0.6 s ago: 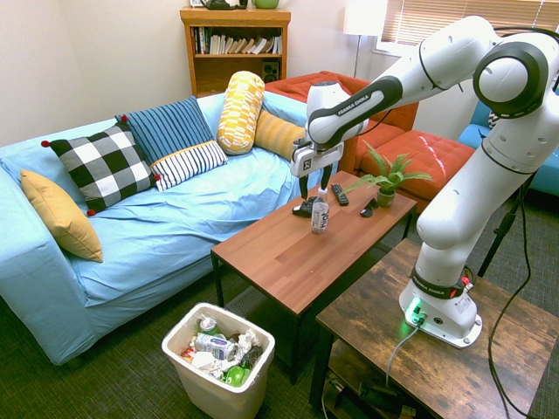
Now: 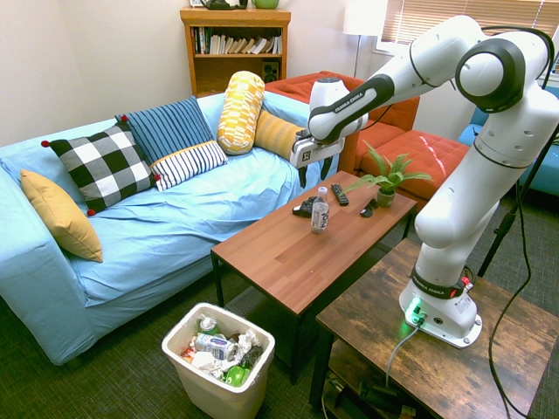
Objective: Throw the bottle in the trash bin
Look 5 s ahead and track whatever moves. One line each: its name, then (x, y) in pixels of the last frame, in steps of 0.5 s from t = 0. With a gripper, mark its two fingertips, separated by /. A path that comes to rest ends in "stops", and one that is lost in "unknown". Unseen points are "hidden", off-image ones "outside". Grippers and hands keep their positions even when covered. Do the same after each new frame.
clear plastic water bottle: (321, 212) (321, 212) (321, 212) (321, 212) (321, 212) (320, 211) (303, 197) (246, 235) (235, 271) (228, 306) (221, 342)
robot gripper: (303, 187)/(323, 179) (307, 193)/(328, 185) (311, 199)/(333, 191) (313, 200)/(332, 194) (314, 201)/(329, 196) (316, 199)/(326, 196) (301, 186)/(311, 183) (246, 224)/(257, 219) (229, 251)/(245, 243) (215, 277)/(235, 266) (201, 303)/(226, 289)

